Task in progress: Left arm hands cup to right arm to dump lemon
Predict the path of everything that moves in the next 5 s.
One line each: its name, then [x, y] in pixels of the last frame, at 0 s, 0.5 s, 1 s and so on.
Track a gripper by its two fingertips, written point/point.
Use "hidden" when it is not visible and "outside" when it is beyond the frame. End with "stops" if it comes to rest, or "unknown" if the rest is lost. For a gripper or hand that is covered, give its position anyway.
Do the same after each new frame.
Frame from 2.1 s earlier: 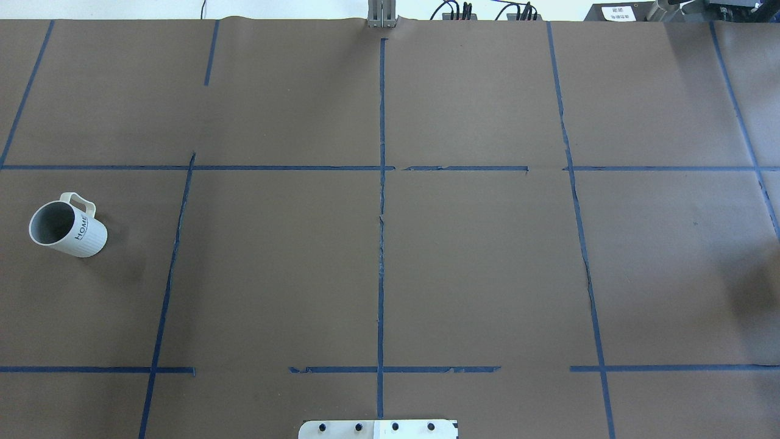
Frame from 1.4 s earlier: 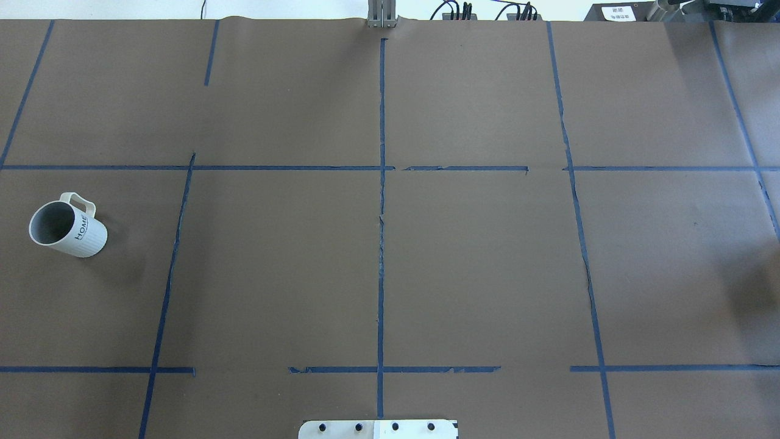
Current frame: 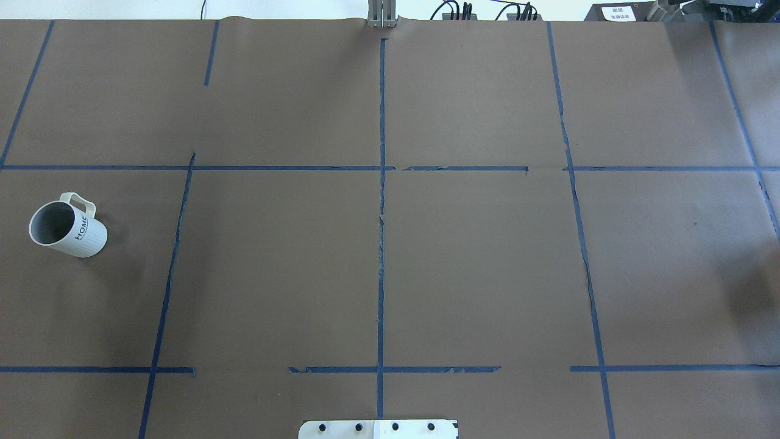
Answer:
white mug: [69, 228] [69, 228] [69, 228] [69, 228] [69, 229] [67, 230] [77, 219] [119, 189] [172, 163] [238, 153] [284, 146]
robot's left gripper: outside outside/[35, 195] [1, 205]/[47, 205] [13, 223]/[58, 224] [25, 229]/[52, 230] [37, 231]/[39, 231] [33, 220]/[35, 220] [60, 196]/[62, 196] [145, 171]/[147, 170] [213, 167]/[215, 166] [260, 158]/[262, 156]
robot's right gripper: outside outside outside outside outside outside outside [752, 171]/outside [627, 156]/[651, 124] [494, 170]/[520, 133] [395, 204]/[427, 165]

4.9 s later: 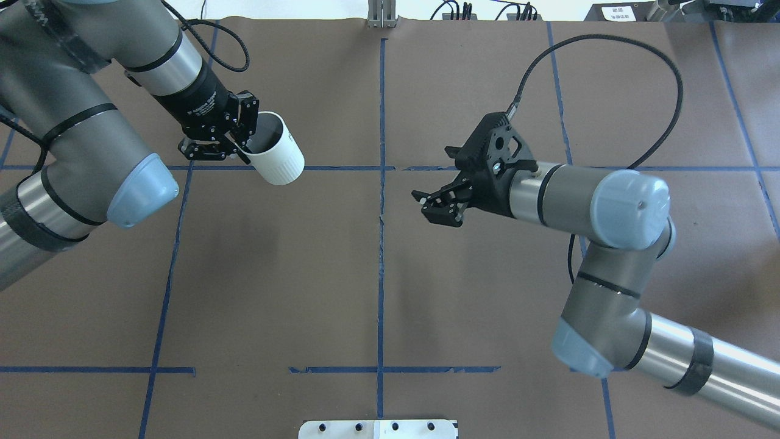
white mug: [273, 148] [310, 153] [346, 172] [366, 186] [382, 191] [387, 192] [387, 194] [386, 198] [385, 201] [441, 174] [497, 146]
robot's left gripper: [247, 160]/[249, 159] [290, 165]/[292, 163] [330, 190]/[331, 188] [348, 205]/[350, 203] [361, 210]/[363, 208] [365, 212]/[366, 210] [366, 213]/[368, 211] [362, 209]/[375, 195] [293, 200]/[337, 159] [222, 208]/[272, 189] [152, 183]/[202, 188]
robot's right gripper: [417, 193]/[447, 153] [369, 219]/[405, 181] [366, 222]/[402, 184] [366, 222]/[402, 184] [366, 221]/[402, 184] [366, 219]/[403, 182] [367, 217]/[404, 180] [366, 229]/[398, 195] [368, 230]/[400, 197] [392, 215]/[426, 187] [470, 172]/[506, 152]

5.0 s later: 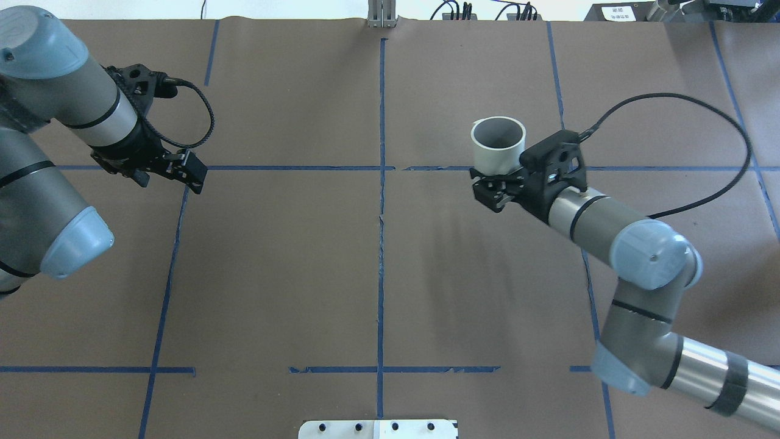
white mug: [497, 146] [630, 125] [719, 138] [768, 165] hidden hidden hidden hidden hidden hidden hidden
robot's left gripper: [152, 183]/[202, 188] [133, 176]/[184, 181] [138, 178]/[189, 179] [139, 178]/[190, 179] [141, 181]/[193, 181] stops
robot's right gripper: [470, 172]/[506, 152] [602, 152]/[641, 134] [711, 178]/[751, 160] outside outside outside outside outside outside stops

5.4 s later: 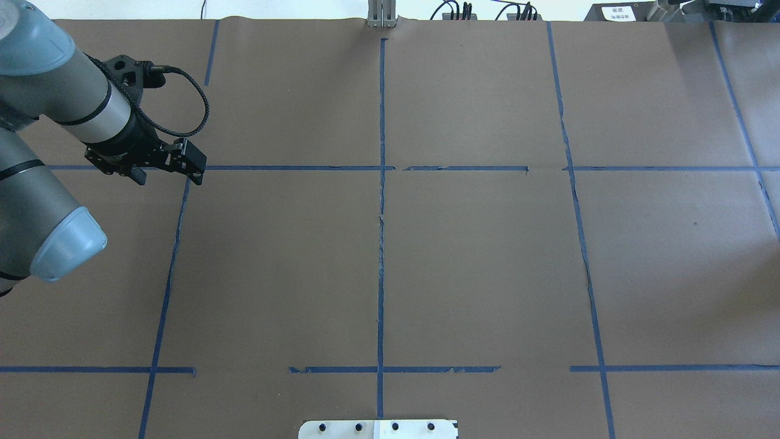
white mug: hidden hidden hidden hidden [734, 105] [611, 84] [497, 106] [424, 121] [401, 131] [387, 141] [373, 150]
robot's left gripper: [146, 180]/[198, 180] [146, 180]/[198, 180] [146, 180]/[198, 180] [151, 182]/[202, 182] [172, 183]/[223, 185] [189, 178]/[241, 177] [219, 176]/[272, 166] [259, 159]/[312, 142] [279, 150]/[331, 129] [293, 145]/[344, 123] [306, 153]/[354, 133]
robot's right gripper: outside outside outside outside [718, 128]/[745, 100] [592, 110]/[617, 82] [479, 134]/[509, 107] [397, 150]/[430, 124] [373, 169]/[407, 143] [363, 175]/[397, 149] [359, 175]/[393, 149]

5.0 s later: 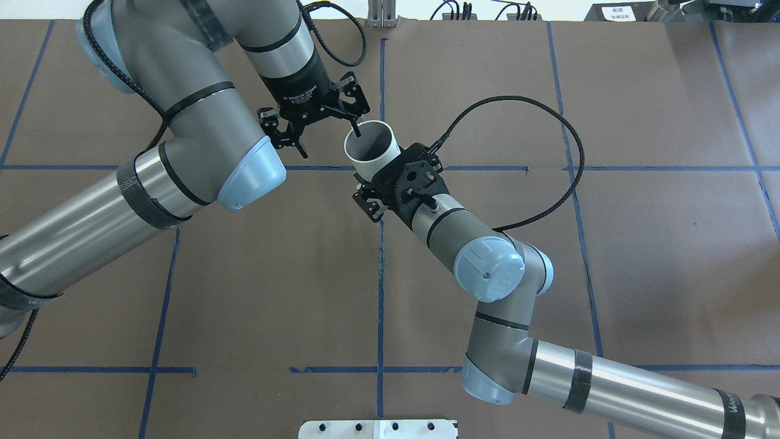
white mug: [373, 150] [371, 149] [369, 149] [367, 149] [368, 149] [368, 149] [350, 137] [302, 91] [194, 85] [91, 139] [33, 185]
robot's left gripper: [306, 153]/[354, 133] [319, 161]/[360, 144] [329, 160]/[358, 148] [335, 162]/[359, 153] [347, 161]/[350, 160] [347, 162]/[349, 161] [331, 147]/[333, 146] [278, 92]/[280, 91] [168, 84]/[171, 84] [57, 132]/[59, 132] outside
robot's right gripper: [359, 175]/[393, 149] [357, 175]/[392, 148] [354, 174]/[389, 147] [353, 174]/[388, 147] [353, 176]/[391, 146] [352, 176]/[391, 146] [354, 178]/[392, 149] [353, 182]/[392, 152] [359, 174]/[399, 145] [410, 150]/[449, 128] [503, 114]/[544, 94]

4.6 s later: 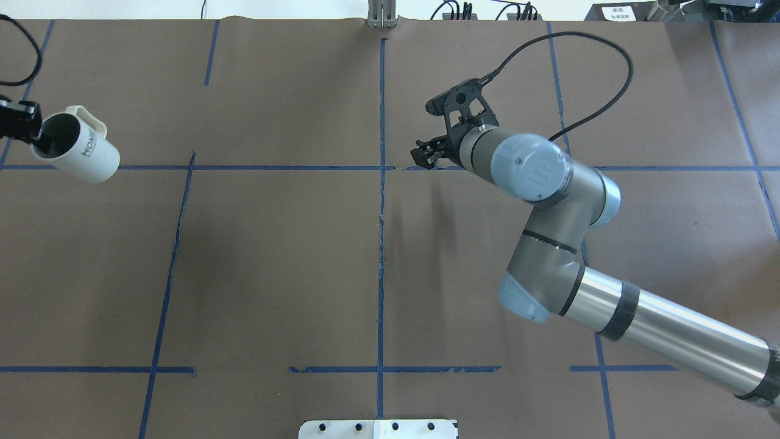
white mug: [77, 146] [26, 191] [22, 215] [36, 226] [53, 234] [62, 238] stops
robot's left gripper: [44, 144]/[47, 143] outside outside [20, 235]/[23, 235] [36, 231]/[38, 231] [30, 234]/[32, 234] outside/[23, 221] outside outside stops
robot's right gripper: [421, 145]/[460, 123] [518, 111]/[560, 92] [622, 110]/[663, 93] [717, 119]/[758, 108] [749, 131]/outside [763, 147]/outside outside outside outside outside outside

